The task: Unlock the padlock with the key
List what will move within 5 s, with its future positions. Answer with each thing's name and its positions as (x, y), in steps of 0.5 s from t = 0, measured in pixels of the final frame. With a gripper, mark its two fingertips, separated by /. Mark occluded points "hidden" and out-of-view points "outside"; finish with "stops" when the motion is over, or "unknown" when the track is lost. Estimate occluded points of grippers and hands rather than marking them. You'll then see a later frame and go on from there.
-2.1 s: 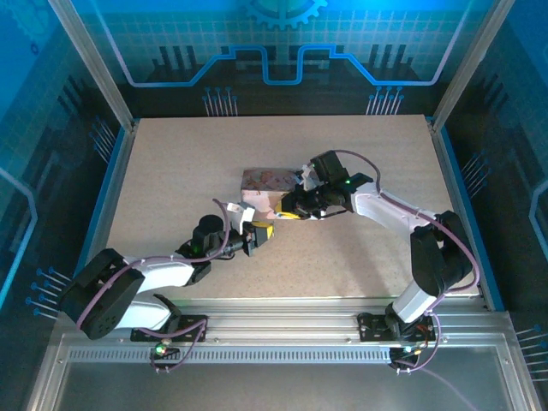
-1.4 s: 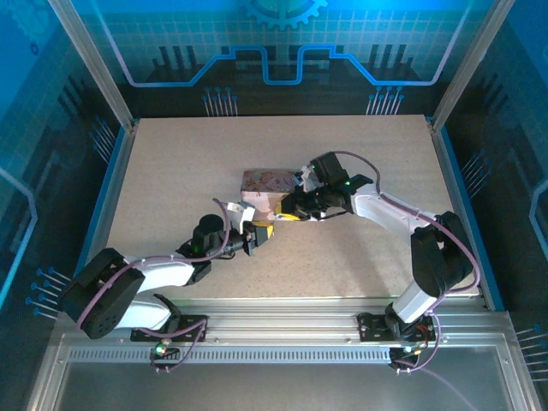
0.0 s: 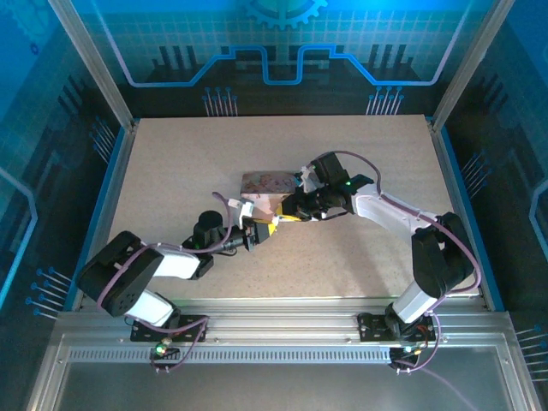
small blue padlock: (277, 217) (278, 218) (276, 221) (275, 224) (273, 226) (270, 224) (269, 226) hidden hidden hidden hidden
small metal key: (276, 223) (276, 223) (275, 226) (273, 229) hidden (266, 232) (266, 234) (266, 235) (268, 236) (269, 238) (271, 240)
robot's left gripper: (274, 225)/(274, 225) (275, 224)/(275, 224) (275, 230)/(275, 230) (275, 236)/(275, 236) (278, 243)/(278, 243) (269, 243)/(269, 243) (265, 242)/(265, 242) (266, 242)/(266, 242) (267, 242)/(267, 242) (267, 242)/(267, 242) (259, 236)/(271, 244)
robot's right gripper: (280, 214)/(282, 215) (280, 216)/(282, 217) (280, 221)/(282, 222) (278, 226)/(280, 226) (279, 231)/(279, 231) (279, 230)/(280, 231) (278, 229)/(285, 231) (264, 231)/(275, 233) (268, 233)/(274, 234) (273, 234)/(273, 234) (275, 235)/(275, 235)

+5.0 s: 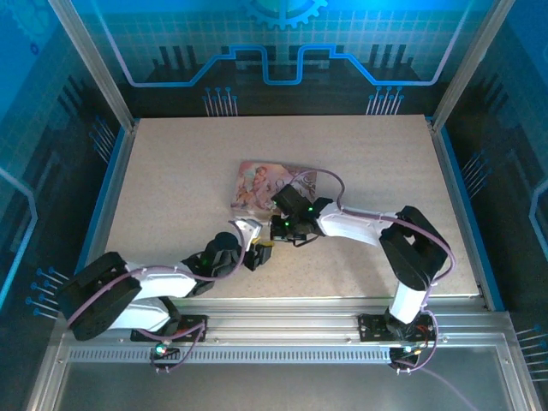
pink illustrated box: (274, 193) (276, 193) (277, 193) (282, 190) (289, 187) (292, 187) (292, 186) (293, 186) (295, 185) (295, 183) (293, 181)
small blue padlock: hidden hidden (275, 227) (283, 224) (293, 221) (300, 221) (299, 220) (299, 219) (301, 218) hidden hidden
small metal key: (271, 240) (271, 241) (271, 240) (278, 237) (288, 234) (295, 233) (294, 231) (293, 230) (295, 229) (296, 223) (290, 218)
robot's left gripper: (259, 236)/(271, 243) (244, 231)/(257, 237) (238, 235)/(252, 240) (238, 235)/(252, 240) (237, 235)/(250, 240) (237, 238)/(251, 243) (238, 239)/(251, 244) (238, 238)/(251, 244) (238, 235)/(252, 241) stops
robot's right gripper: (275, 235)/(275, 235) (278, 235)/(278, 235) (275, 235)/(275, 235) (277, 232)/(277, 232) (297, 227)/(297, 227) (301, 227)/(301, 227) (299, 227)/(299, 227) (298, 225)/(298, 225) (302, 222)/(302, 222) (299, 213)/(299, 213) (297, 211)/(297, 211)

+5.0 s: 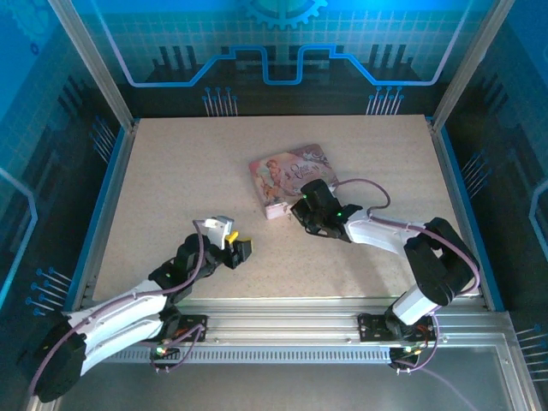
small metal key: (290, 218) (293, 217) (296, 216) (298, 218) (301, 219) (304, 219) (307, 218) hidden (226, 243) (229, 233) hidden
robot's left gripper: (237, 233)/(250, 239) (237, 233)/(250, 239) (236, 233)/(250, 239) (236, 234)/(249, 240) (236, 234)/(249, 240) (235, 235)/(249, 241) (229, 231)/(247, 237) (187, 221)/(217, 215) (171, 236)/(197, 221) (176, 237)/(202, 223) (179, 236)/(205, 223)
robot's right gripper: (297, 211)/(297, 211) (299, 215)/(299, 215) (303, 210)/(303, 210) (309, 209)/(309, 209) (308, 214)/(308, 214) (310, 210)/(310, 210) (312, 207)/(312, 207) (270, 228)/(270, 228) (223, 238)/(223, 238) (227, 230)/(229, 230) (228, 221)/(238, 220)

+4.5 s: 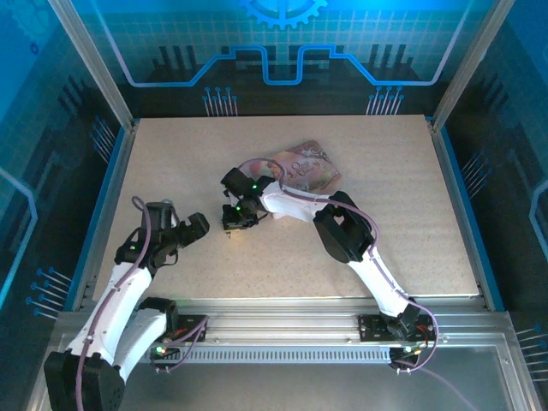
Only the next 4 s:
robot's left gripper: (176, 237)/(202, 223) (179, 236)/(205, 223) (189, 221)/(214, 210) (217, 208)/(245, 209) (195, 189)/(225, 196) (185, 195)/(214, 198) (179, 194)/(209, 195) stops
robot's right gripper: (227, 229)/(230, 229) (228, 221)/(238, 219) (250, 203)/(268, 195) (327, 196)/(361, 189) (376, 211)/(409, 217) (373, 205)/(403, 210) (368, 195)/(399, 197) (360, 188)/(389, 187) (359, 190)/(388, 188)

